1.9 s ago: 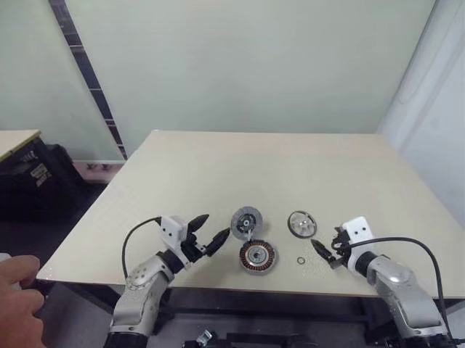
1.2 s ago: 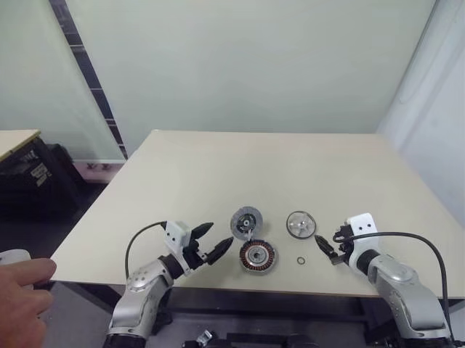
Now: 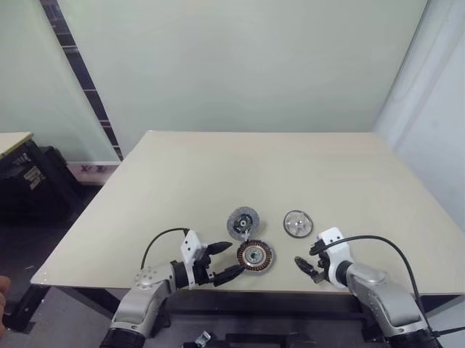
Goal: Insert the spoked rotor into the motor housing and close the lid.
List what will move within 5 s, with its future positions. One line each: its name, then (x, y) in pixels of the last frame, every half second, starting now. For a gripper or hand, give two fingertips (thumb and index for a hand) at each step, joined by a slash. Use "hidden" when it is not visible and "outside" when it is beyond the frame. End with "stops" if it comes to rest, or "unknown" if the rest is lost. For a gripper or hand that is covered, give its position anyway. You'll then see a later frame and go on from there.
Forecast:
small metal ring: (298, 260) (298, 260) (298, 260) (289, 248) (265, 249) (251, 253) stops
left gripper: (232, 244)/(246, 266) (233, 247)/(246, 269) (233, 249)/(246, 273) (229, 244)/(243, 268) (222, 244)/(235, 267) (218, 245)/(232, 268) (221, 247)/(235, 270) stops
right gripper: (295, 258)/(316, 244) (295, 258)/(307, 250) (295, 259)/(299, 256) (287, 247)/(291, 244) (262, 248)/(266, 245) (249, 252)/(252, 249) (250, 255)/(253, 252) (250, 256)/(253, 253) (250, 256)/(253, 253) (249, 257)/(255, 252) (247, 259)/(257, 249)

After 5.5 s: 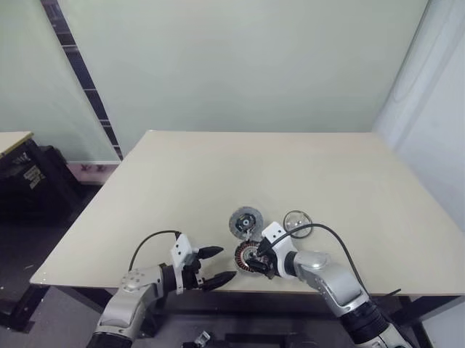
right gripper: (246, 262)/(260, 247) (251, 252)/(255, 249) (251, 254)/(254, 252) (251, 256)/(254, 253) (250, 255)/(253, 252) (249, 254)/(252, 251) (251, 254)/(254, 251) (259, 234)/(262, 230) (272, 224)/(276, 224) (287, 218)/(291, 222) (298, 214)/(302, 221)

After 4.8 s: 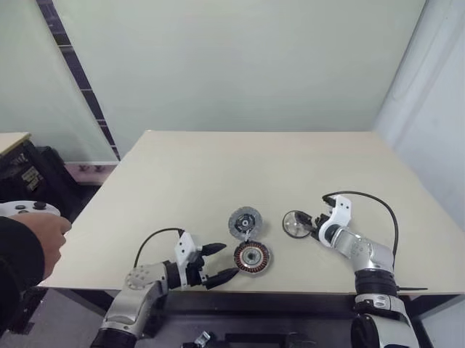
silver spoked rotor: (297, 224) (292, 224) (286, 220) (283, 217) (287, 220) (278, 237) (252, 249) (244, 252) (244, 253) (245, 255) (247, 257)
left gripper: (226, 245)/(239, 269) (225, 248)/(238, 272) (225, 249)/(238, 273) (225, 249)/(238, 273) (225, 249)/(238, 273) (222, 248)/(235, 272) stops
right gripper: (296, 215)/(300, 221) (294, 215)/(297, 220) (288, 216)/(291, 219) (286, 217)/(289, 220) (290, 220)/(293, 223) (283, 237)/(285, 240) (258, 246)/(260, 249) (249, 250)/(251, 253) (246, 251)/(248, 254) (259, 245)/(271, 244) (252, 246)/(259, 243)
hand on the left: (15, 215)/(70, 225) (6, 232)/(64, 245) (7, 246)/(53, 255) (3, 244)/(44, 253) (0, 241)/(32, 249) outside outside outside outside outside outside

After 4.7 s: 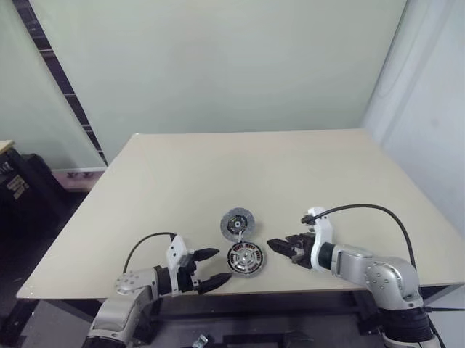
silver spoked rotor: (246, 257) (247, 257) (247, 257) (248, 257) (249, 257) (249, 257) (250, 254) (249, 247) (249, 240) (250, 239) (251, 238)
motor housing with copper coils: (246, 258) (248, 258) (248, 258) (249, 258) (249, 258) (249, 258) (250, 256) (250, 250) (249, 243) (250, 241) (252, 240)
round gray motor lid: (238, 224) (240, 224) (240, 224) (242, 224) (243, 224) (243, 224) (250, 222) (263, 218) (271, 219) (273, 220) (274, 216)
right gripper: (267, 242)/(286, 238) (247, 249)/(250, 246) (249, 258)/(253, 251) (254, 279)/(263, 249) (258, 286)/(266, 247) (257, 275)/(260, 245) (252, 271)/(255, 241) (245, 262)/(256, 235) (239, 251)/(258, 230) (236, 249)/(260, 229) (231, 254)/(262, 227)

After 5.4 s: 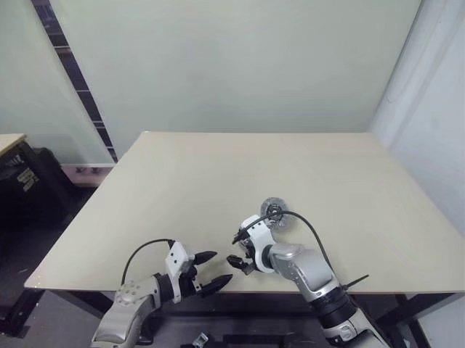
silver spoked rotor: (253, 236) (253, 236) (253, 236) (253, 236) (256, 236) (254, 247) (252, 251) stops
motor housing with copper coils: (254, 239) (254, 239) (254, 239) (254, 239) (256, 238) (254, 249) (252, 252) stops
round gray motor lid: (275, 213) (273, 213) (272, 212) (272, 212) (280, 218) (284, 232) (282, 237) (282, 239) (278, 241) (265, 240) (254, 243)
left gripper: (217, 253)/(232, 275) (217, 252)/(232, 275) (217, 251)/(232, 273) (217, 252)/(232, 273) (217, 252)/(232, 275) (218, 252)/(233, 274) (219, 252)/(234, 273) (219, 250)/(234, 272) (220, 252)/(232, 270) (220, 256)/(225, 264) (220, 259)/(220, 261)
right gripper: (227, 258)/(263, 225) (236, 268)/(266, 230) (250, 271)/(266, 228) (257, 268)/(264, 226) (256, 254)/(262, 224) (249, 262)/(260, 234) (243, 274)/(261, 235) (242, 254)/(256, 228) (255, 226)/(262, 207) (262, 238)/(270, 218) (258, 248)/(267, 226)

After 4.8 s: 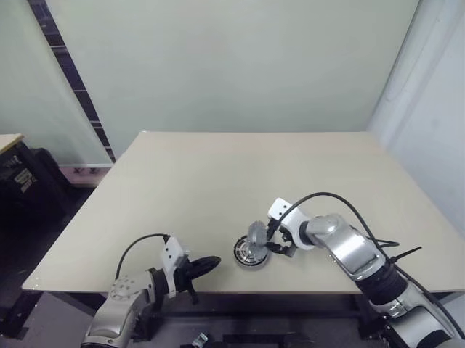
round gray motor lid: (257, 240) (250, 247) (250, 246) (250, 249) (251, 250) (254, 249) stops
right gripper: (266, 245)/(275, 224) (245, 252)/(254, 229) (243, 251)/(259, 231) (242, 250)/(254, 233) (247, 246)/(257, 232) (251, 244)/(263, 228) (246, 252)/(262, 232) (243, 257)/(259, 236) (245, 256)/(259, 237) stops

